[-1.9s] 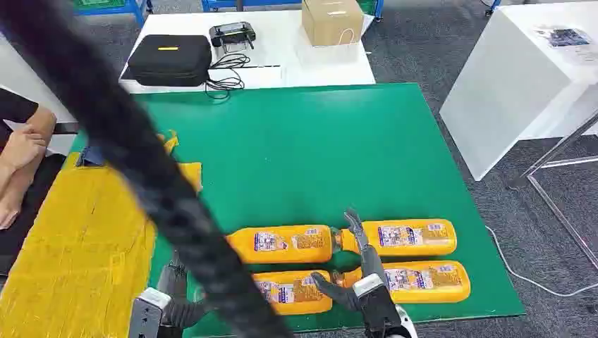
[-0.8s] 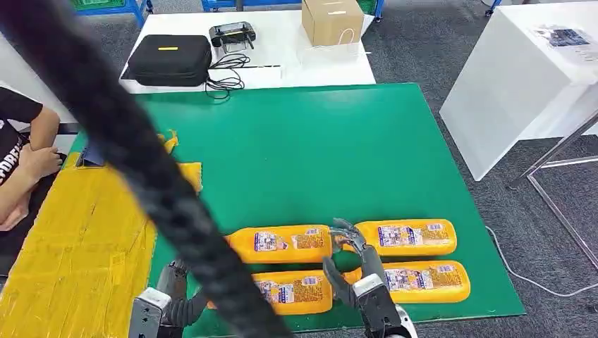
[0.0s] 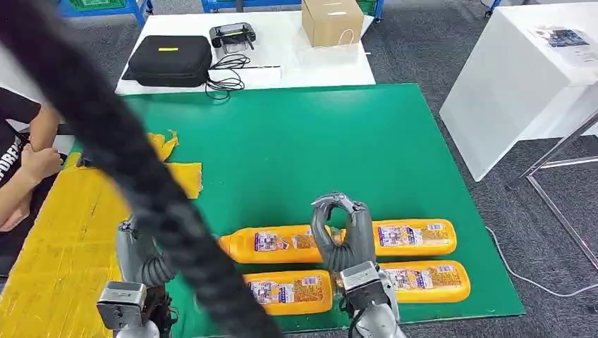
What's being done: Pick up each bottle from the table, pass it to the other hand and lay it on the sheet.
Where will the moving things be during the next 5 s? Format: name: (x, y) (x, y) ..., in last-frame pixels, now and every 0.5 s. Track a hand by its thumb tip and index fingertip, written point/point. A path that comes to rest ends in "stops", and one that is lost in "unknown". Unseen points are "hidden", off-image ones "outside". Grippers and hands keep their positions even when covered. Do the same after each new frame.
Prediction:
orange juice bottle: (275, 244) (273, 245) (273, 243) (276, 230) (278, 222) (278, 224) (273, 190) (301, 170) (249, 202) (217, 225) (214, 226)
left robot hand: (174, 232)/(159, 211) (190, 247)/(128, 176) (190, 242)/(125, 169) (190, 240)/(124, 167) (190, 239)/(125, 166) (191, 237)/(128, 165) (207, 236)/(153, 165) (224, 243)/(191, 171) (241, 246)/(219, 171) (248, 255)/(232, 176) (246, 254)/(230, 176)
right robot hand: (319, 211)/(313, 204) (275, 239)/(277, 177) (279, 256)/(266, 202) (289, 258)/(271, 208) (295, 254)/(278, 209) (293, 247)/(281, 208) (289, 222)/(296, 177) (303, 204)/(325, 160) (263, 240)/(271, 186) (240, 256)/(239, 202) (238, 256)/(235, 203)

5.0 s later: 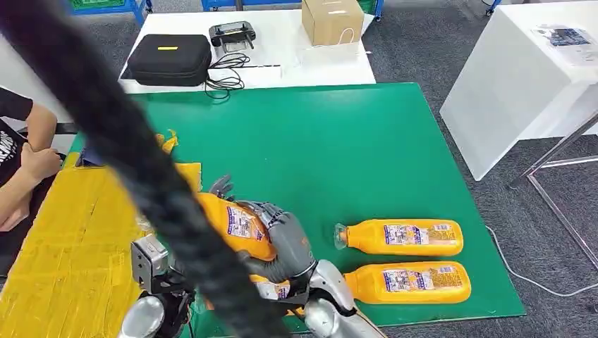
orange juice bottle: (214, 226) (210, 222) (209, 223) (198, 208) (180, 197) (161, 195) (131, 215) (131, 207) (131, 208) (131, 208) (142, 184)
left robot hand: (246, 254)/(230, 176) (240, 247)/(223, 179) (237, 244)/(221, 189) (228, 232)/(208, 182) (204, 219)/(184, 174) (173, 210)/(157, 172) (163, 227)/(145, 188) (163, 222)/(149, 179) (165, 224)/(146, 176) (167, 234)/(133, 177) (168, 242)/(122, 181)
right robot hand: (238, 256)/(235, 203) (235, 252)/(232, 200) (234, 253)/(229, 201) (243, 251)/(253, 191) (266, 241)/(296, 173) (292, 226)/(340, 155) (306, 218)/(356, 149) (306, 218)/(353, 150) (305, 221)/(342, 154) (335, 235)/(346, 173) (356, 239)/(358, 181)
human hand on the right: (45, 147)/(59, 151) (45, 147)/(59, 151) (45, 147)/(59, 151) (45, 147)/(59, 152) (44, 147)/(58, 153) (43, 148)/(57, 153) (43, 148)/(58, 153) (41, 148)/(56, 155) (39, 148)/(55, 155) (22, 131)/(35, 135) (74, 147)/(91, 154)

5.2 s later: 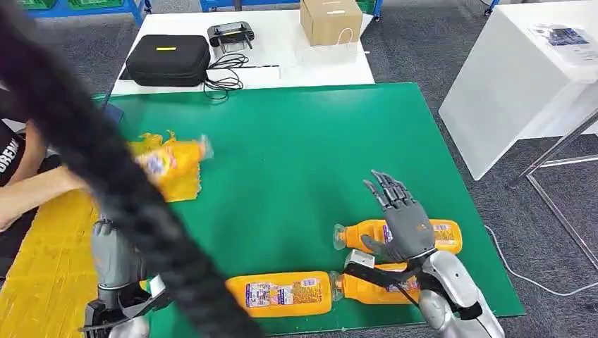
orange juice bottle: (149, 168) (154, 64) (153, 68) stops
orange juice bottle: (401, 236) (401, 236) (399, 235) (399, 235) (395, 228) (392, 220) (369, 194) (371, 172) (304, 182) (268, 199) (243, 215)
orange juice bottle: (405, 282) (403, 283) (404, 294) stops
left robot hand: (168, 245)/(118, 183) (174, 246)/(123, 182) (192, 229)/(129, 172) (195, 226)/(132, 166) (205, 228)/(145, 162) (209, 230)/(152, 162) (227, 246)/(189, 168) (237, 256)/(210, 173) (246, 255)/(224, 171) (245, 251)/(229, 178) (243, 247)/(231, 188)
right robot hand: (362, 237)/(364, 181) (388, 249)/(387, 194) (407, 259)/(403, 205) (416, 261)/(414, 211) (408, 252)/(408, 200) (400, 243)/(405, 203) (385, 223)/(391, 181) (367, 202)/(392, 167) (306, 214)/(324, 171) (275, 230)/(285, 183) (255, 245)/(258, 195)
human hand on the right: (114, 162)/(134, 172) (142, 56)/(173, 61) (112, 69)/(139, 73) (28, 101)/(41, 112) (17, 116)/(28, 123) (19, 124)/(29, 132) (19, 124)/(29, 132) (17, 125)/(27, 132) (23, 110)/(35, 120) stops

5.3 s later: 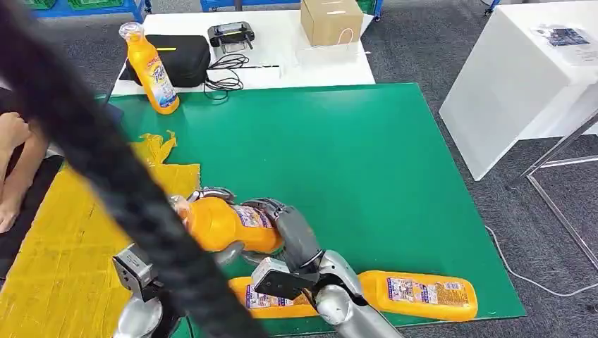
orange juice bottle: (229, 224) (198, 211) (168, 198) (140, 197) (134, 201) (135, 199) (136, 197) stops
left robot hand: (241, 245)/(232, 194) (212, 230)/(207, 183) (184, 214)/(181, 172) (161, 212)/(163, 175) (160, 216)/(159, 179) (165, 219)/(157, 175) (174, 225)/(147, 174) (184, 232)/(146, 178) (189, 236)/(151, 181) stops
right robot hand: (243, 254)/(242, 203) (262, 243)/(275, 184) (281, 232)/(308, 166) (291, 225)/(325, 153) (288, 225)/(320, 152) (286, 227)/(316, 155) (293, 258)/(302, 191) (315, 286)/(306, 225) (341, 295)/(326, 238) (355, 306)/(338, 248) (365, 320)/(347, 264)
human hand on the right: (19, 114)/(31, 124) (18, 119)/(29, 128) (17, 125)/(27, 131) (16, 128)/(26, 134) (17, 128)/(28, 134) (19, 129)/(29, 134) (18, 128)/(28, 134) (17, 128)/(27, 134) (17, 127)/(27, 133) (28, 120)/(40, 131) (71, 140)/(86, 153)

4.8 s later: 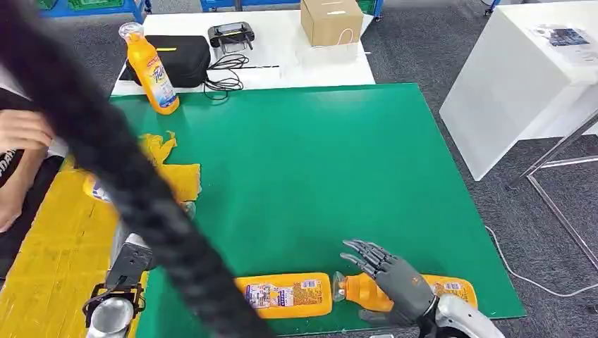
orange juice bottle: (136, 196) (142, 192) (141, 128) (143, 91) (148, 94) stops
orange juice bottle: (406, 293) (406, 293) (406, 293) (406, 293) (407, 289) (409, 283) (409, 277) (406, 264) (402, 250) (359, 227) (306, 203)
left robot hand: (190, 236)/(152, 181) (192, 236)/(157, 181) (193, 236)/(157, 181) (191, 237)/(154, 181) (186, 238)/(147, 181) (184, 240)/(142, 182) (184, 241)/(142, 183) (183, 242)/(140, 182) (181, 243)/(139, 181) (199, 243)/(166, 177) (221, 243)/(200, 172)
right robot hand: (360, 314)/(341, 255) (374, 329)/(355, 278) (388, 330)/(370, 274) (402, 328)/(383, 268) (414, 317)/(393, 258) (424, 308)/(404, 249) (429, 305)/(408, 244) (424, 291)/(409, 236) (420, 278)/(410, 228) (371, 258)/(373, 212) (311, 236)/(326, 194)
human hand on the right: (40, 114)/(53, 129) (117, 180)/(136, 189) (123, 117)/(146, 121) (129, 86)/(157, 88) (90, 97)/(113, 105) (23, 109)/(34, 119) (19, 125)/(29, 132) (19, 122)/(29, 128) stops

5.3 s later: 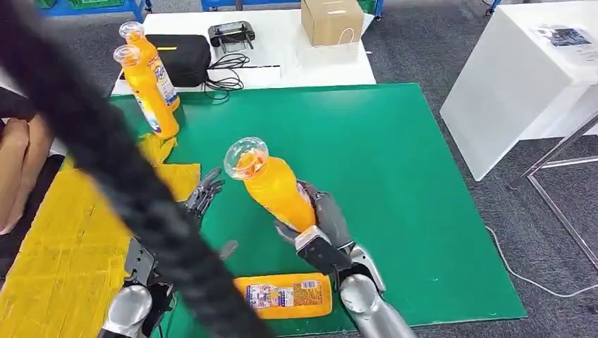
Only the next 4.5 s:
orange juice bottle: (275, 188) (245, 209) (232, 221) (233, 226) (234, 229) (238, 227) (236, 220) (179, 194) (132, 188) (126, 209)
left robot hand: (235, 244)/(221, 169) (235, 243)/(221, 168) (235, 246)/(224, 169) (235, 247)/(230, 180) (236, 245)/(237, 195) (242, 240)/(246, 199) (236, 228)/(238, 192) (185, 210)/(192, 168) (161, 204)/(170, 170) (159, 221)/(153, 185)
right robot hand: (276, 222)/(298, 183) (254, 240)/(263, 196) (245, 251)/(248, 206) (245, 255)/(248, 210) (246, 258)/(250, 211) (244, 256)/(252, 199) (241, 250)/(258, 182) (246, 245)/(267, 174) (252, 249)/(268, 177) (260, 254)/(272, 182)

